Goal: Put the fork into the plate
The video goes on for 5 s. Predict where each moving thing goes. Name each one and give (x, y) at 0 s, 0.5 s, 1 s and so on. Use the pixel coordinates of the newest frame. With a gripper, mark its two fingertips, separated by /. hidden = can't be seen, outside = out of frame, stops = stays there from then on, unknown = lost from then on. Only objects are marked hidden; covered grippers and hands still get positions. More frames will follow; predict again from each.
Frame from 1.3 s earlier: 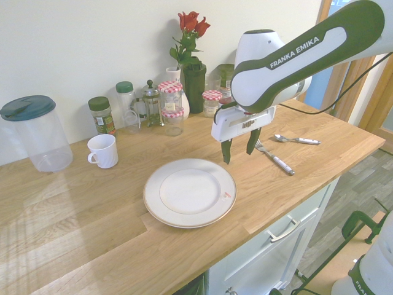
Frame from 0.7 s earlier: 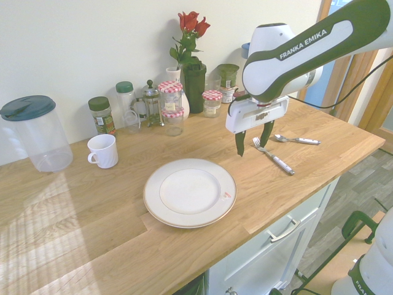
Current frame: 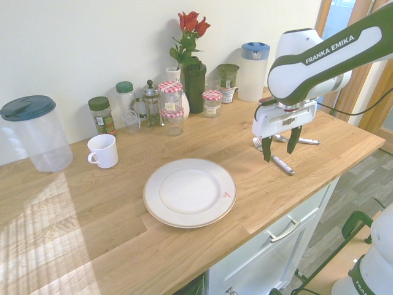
white-handled fork: (274, 157) (274, 157) (274, 157) (274, 157) (270, 153) (267, 148) (255, 143) (219, 155) (197, 178) (190, 188) (189, 189)
robot gripper: (267, 162)/(289, 153) (272, 166)/(294, 159) (274, 168)/(291, 163) (275, 170)/(288, 166) (273, 165)/(284, 161) (272, 160)/(279, 157) (262, 155)/(268, 153) (228, 169)/(234, 166) (207, 192)/(213, 189) (199, 202)/(206, 198) (197, 203)/(204, 199)

